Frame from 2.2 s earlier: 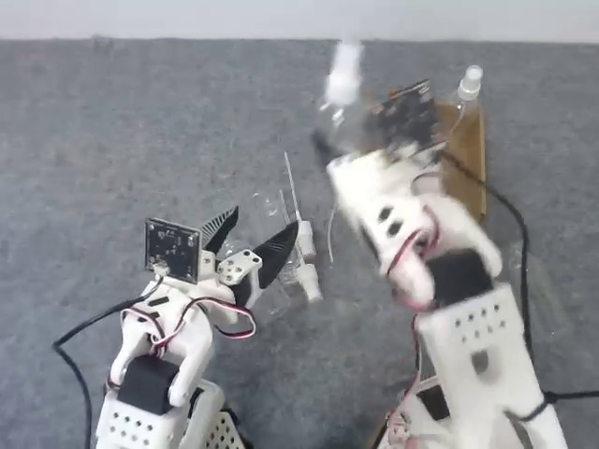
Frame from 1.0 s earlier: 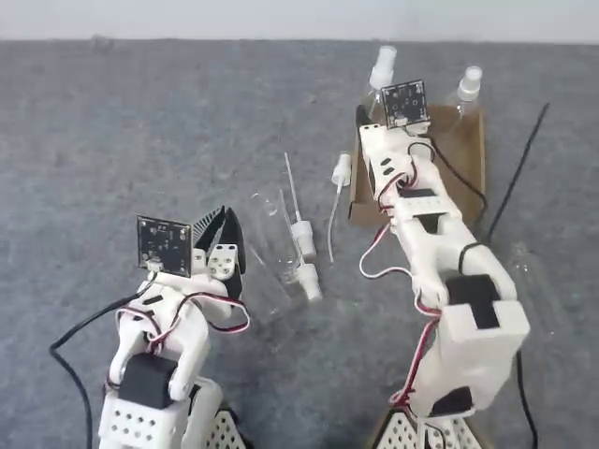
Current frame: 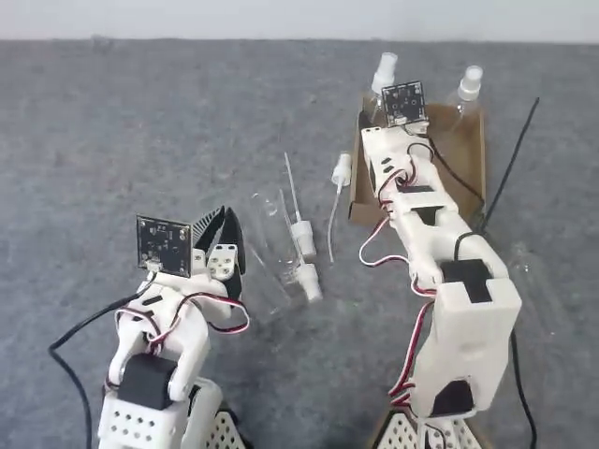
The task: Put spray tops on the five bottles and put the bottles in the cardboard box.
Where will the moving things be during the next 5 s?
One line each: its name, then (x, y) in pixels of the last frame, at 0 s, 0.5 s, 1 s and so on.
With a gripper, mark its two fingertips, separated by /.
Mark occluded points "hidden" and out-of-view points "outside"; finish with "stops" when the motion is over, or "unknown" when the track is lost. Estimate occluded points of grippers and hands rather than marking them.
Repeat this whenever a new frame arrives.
clear bottle with white spray top: (379, 107) (379, 107) (384, 106) (389, 106) (392, 107) stops
left gripper: (223, 206)/(229, 208) (223, 206)/(229, 208) (223, 206)/(229, 208) (223, 206)/(229, 208) (223, 206)/(229, 208) (223, 206)/(229, 208) (223, 206)/(229, 208) (223, 206)/(229, 208) (222, 199)/(228, 200) (226, 193)/(236, 195) (253, 185)/(267, 190)
right gripper: (361, 110)/(394, 107) (361, 110)/(394, 107) (364, 111)/(399, 108) (366, 113)/(405, 109) (367, 114)/(409, 110) (373, 109)/(413, 105) (382, 67)/(425, 64) (429, 101)/(473, 99) (500, 196)/(539, 196) (518, 258)/(555, 254) (506, 281)/(547, 273)

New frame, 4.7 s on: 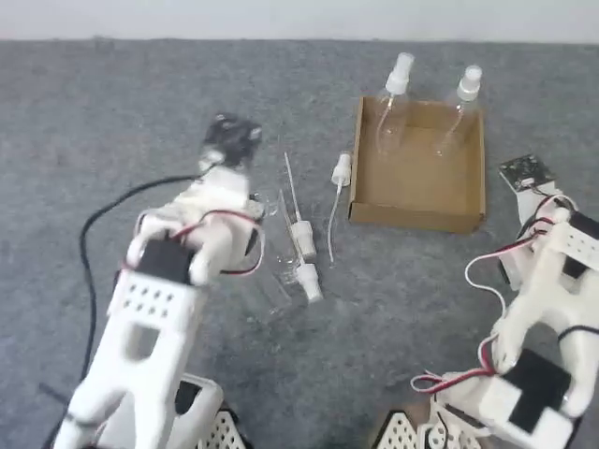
white spray top with tube: (338, 195) (338, 195) (335, 194) (328, 193) (324, 191) (325, 190) hidden hidden hidden hidden (168, 284)
left gripper: (229, 192)/(241, 195) (268, 181)/(285, 187) (296, 174)/(316, 180) (307, 170)/(328, 177) (312, 162)/(335, 168) (311, 157)/(329, 163) (304, 154)/(316, 158) (255, 134)/(268, 138) (160, 178)/(174, 181) (167, 250)/(182, 256) (171, 247)/(194, 256)
right gripper: (510, 274)/(548, 267) (504, 286)/(547, 277) (500, 294)/(546, 283) (500, 294)/(546, 283) (500, 294)/(546, 283) (500, 294)/(546, 283) (500, 294)/(546, 283) (501, 294)/(546, 283) stops

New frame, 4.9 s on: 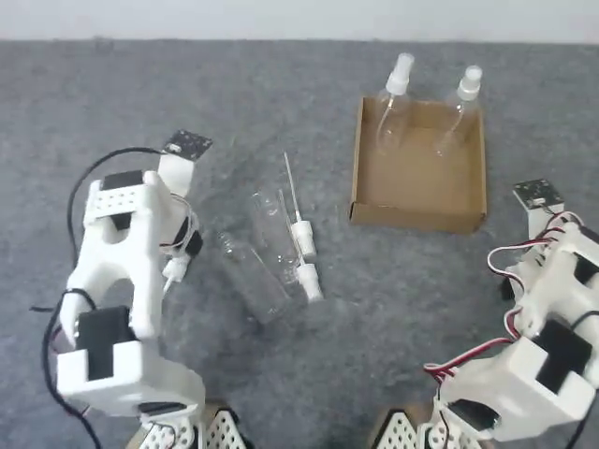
white spray top with tube: (168, 283) (168, 285) (169, 285) (180, 254) (189, 256) (188, 248) (191, 256) (213, 287) (214, 290) (213, 289) (185, 230)
left gripper: (170, 246)/(193, 254) (171, 253)/(197, 260) (174, 257)/(191, 265) (181, 216)/(196, 221) (188, 221)/(208, 228) (186, 216)/(207, 222) (192, 222)/(207, 227) (214, 254)/(229, 259) (214, 258)/(229, 262) (213, 256)/(228, 260) (179, 193)/(200, 194)
right gripper: (504, 296)/(548, 284) (504, 298)/(548, 285) (504, 298)/(548, 285) (504, 298)/(548, 285) (504, 298)/(548, 285) (504, 298)/(548, 285) (508, 296)/(550, 283) (514, 291)/(551, 278) (511, 285)/(547, 273) (511, 277)/(547, 264) (465, 238)/(502, 223)

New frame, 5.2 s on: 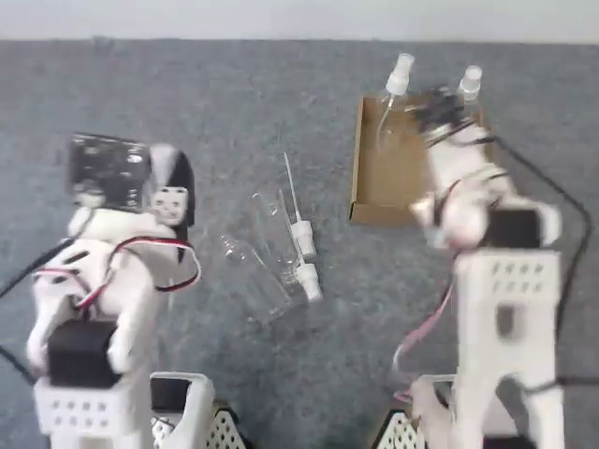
white spray top with tube: (167, 192) (159, 169) (152, 146) (167, 154) (189, 162) (185, 157) (204, 175) (248, 206) (259, 212) (264, 215) (266, 216)
clear plastic bottle: hidden hidden (267, 271) (271, 258) (272, 255) (272, 255) (272, 255) (283, 248) (285, 243) stops
left gripper: (157, 152)/(182, 152) (141, 121)/(164, 119) (124, 89)/(146, 87) (140, 98)/(160, 95) (170, 108)/(189, 104) (164, 101)/(184, 99) (185, 123)/(204, 121) (237, 157)/(254, 160) (219, 144)/(253, 147) (204, 142)/(244, 144) (189, 148)/(230, 148)
right gripper: (433, 215)/(471, 198) (336, 243)/(372, 220) (240, 271)/(273, 241) (240, 261)/(273, 227) (241, 259)/(273, 224) (241, 259)/(273, 224) (241, 259)/(273, 224) (251, 249)/(284, 216) (252, 242)/(287, 212) stops

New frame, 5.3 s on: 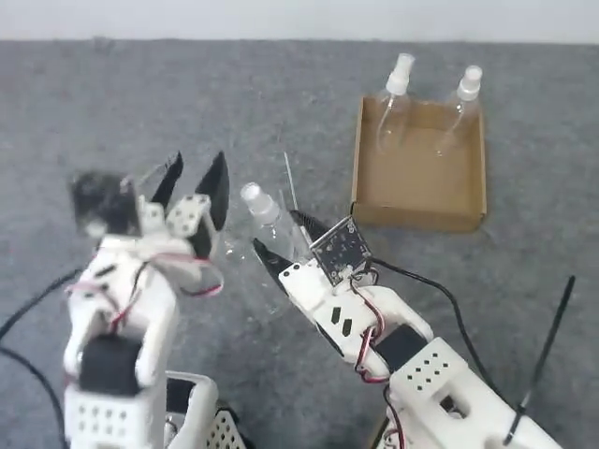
white spray top with tube: (268, 216) (294, 143) (275, 138) (302, 146) (382, 122) (410, 104) (398, 107) (394, 113) (392, 116) (393, 117) (394, 124)
clear plastic bottle: (287, 242) (306, 180) (287, 177) (311, 182) (384, 156) (407, 136) (394, 136) (390, 141) (388, 143) (388, 144) (389, 149)
left gripper: (180, 152)/(222, 151) (228, 199)/(271, 208) (245, 207)/(301, 228) (246, 207)/(306, 228) (246, 207)/(305, 227) (224, 199)/(251, 208) (209, 194)/(215, 195) stops
right gripper: (253, 239)/(291, 210) (277, 169)/(323, 148) (261, 172)/(306, 152) (280, 172)/(329, 154) (356, 143)/(405, 135) (386, 120)/(428, 117) (376, 121)/(414, 118) (373, 129)/(410, 125) (373, 132)/(408, 128) (371, 133)/(408, 129) (371, 137)/(409, 133)

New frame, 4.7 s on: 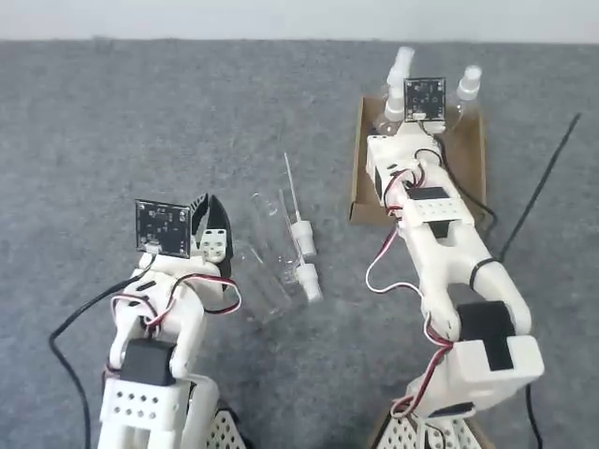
white spray top with tube: (393, 118) (395, 129) (396, 131) (396, 130) (391, 128) (390, 129) (389, 132) (390, 134) (389, 134) (388, 134) hidden
clear plastic bottle: (388, 144) (389, 153) (390, 154) (390, 154) (386, 154) (386, 154) (386, 157) (386, 157) hidden hidden hidden
right gripper: (371, 134)/(408, 129) (371, 139)/(410, 135) (372, 139)/(411, 135) (372, 138)/(412, 134) (367, 138)/(406, 135) (365, 139)/(405, 135) (364, 142)/(404, 138) (364, 143)/(404, 138) (363, 137)/(404, 132) (362, 129)/(406, 123) (372, 95)/(422, 93)

